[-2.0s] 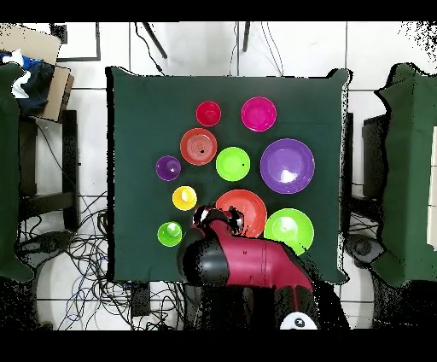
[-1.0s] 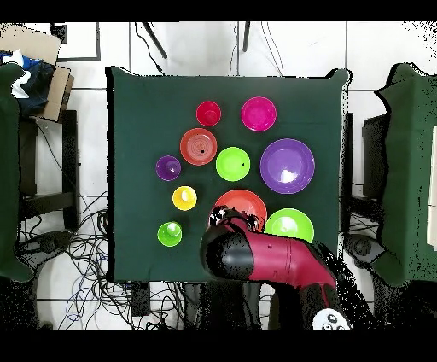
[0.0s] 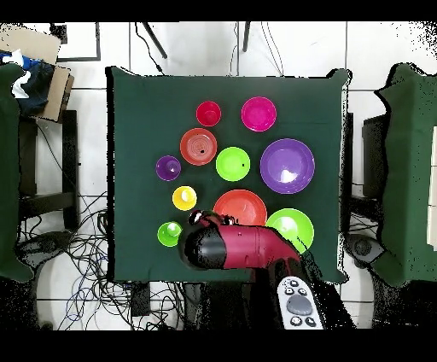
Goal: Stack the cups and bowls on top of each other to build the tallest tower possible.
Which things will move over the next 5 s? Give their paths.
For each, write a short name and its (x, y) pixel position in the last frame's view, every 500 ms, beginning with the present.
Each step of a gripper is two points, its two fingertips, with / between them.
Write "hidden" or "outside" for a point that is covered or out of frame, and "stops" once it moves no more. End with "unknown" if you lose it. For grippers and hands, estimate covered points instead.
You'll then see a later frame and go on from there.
gripper: (208, 211)/(221, 214) (205, 207)/(219, 209) (203, 205)/(216, 207) (196, 204)/(210, 206) (192, 203)/(205, 205) (193, 200)/(207, 203) (194, 195)/(207, 197) (196, 191)/(209, 194) (192, 191)/(205, 195) (188, 191)/(201, 194) (188, 192)/(201, 195)

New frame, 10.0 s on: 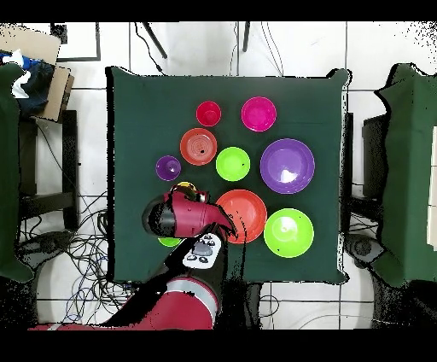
yellow cup: (184, 194) (184, 194) (187, 185) (187, 184) (189, 183) (196, 175) (204, 168) (201, 169) (199, 175) (195, 178) (195, 180)
gripper: (193, 186)/(205, 189) (193, 186)/(205, 189) (198, 184)/(198, 184) (199, 184)/(199, 184) (200, 182)/(200, 182) (210, 174)/(210, 174) (220, 168)/(220, 168) (215, 169)/(215, 169) (212, 177)/(212, 177) (209, 179)/(209, 179) (209, 182)/(209, 182)

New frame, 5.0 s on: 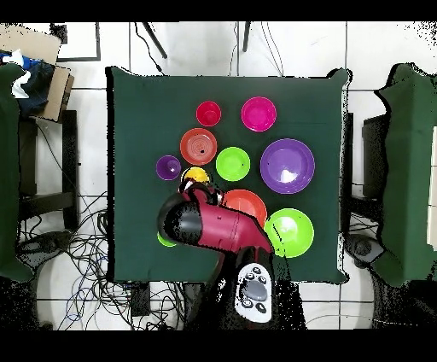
yellow cup: (195, 180) (198, 184) (199, 193) (204, 202) (211, 207) (214, 211) (222, 216) (225, 219) (226, 219) (226, 220) (234, 227)
gripper: (209, 181)/(209, 181) (211, 186)/(211, 186) (213, 194)/(213, 194) (217, 203)/(217, 203) (225, 209)/(225, 209) (227, 213)/(227, 213) (233, 217)/(233, 217) (239, 220)/(239, 220) (239, 220)/(239, 220) (237, 220)/(237, 220) (246, 227)/(246, 227)

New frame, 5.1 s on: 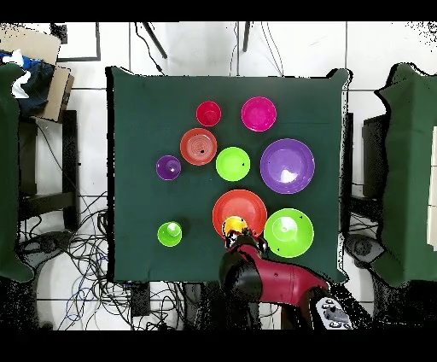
yellow cup: (235, 228) (237, 231) (234, 232) (231, 232) (230, 231) (236, 221) (244, 208) (242, 205) (239, 204) (237, 205) (236, 209)
gripper: (247, 229)/(247, 229) (248, 234)/(248, 234) (245, 234)/(245, 234) (242, 234)/(242, 234) (242, 230)/(242, 230) (248, 221)/(248, 221) (257, 208)/(257, 208) (255, 204)/(255, 204) (251, 203)/(251, 203) (249, 205)/(249, 205) (248, 209)/(248, 209)

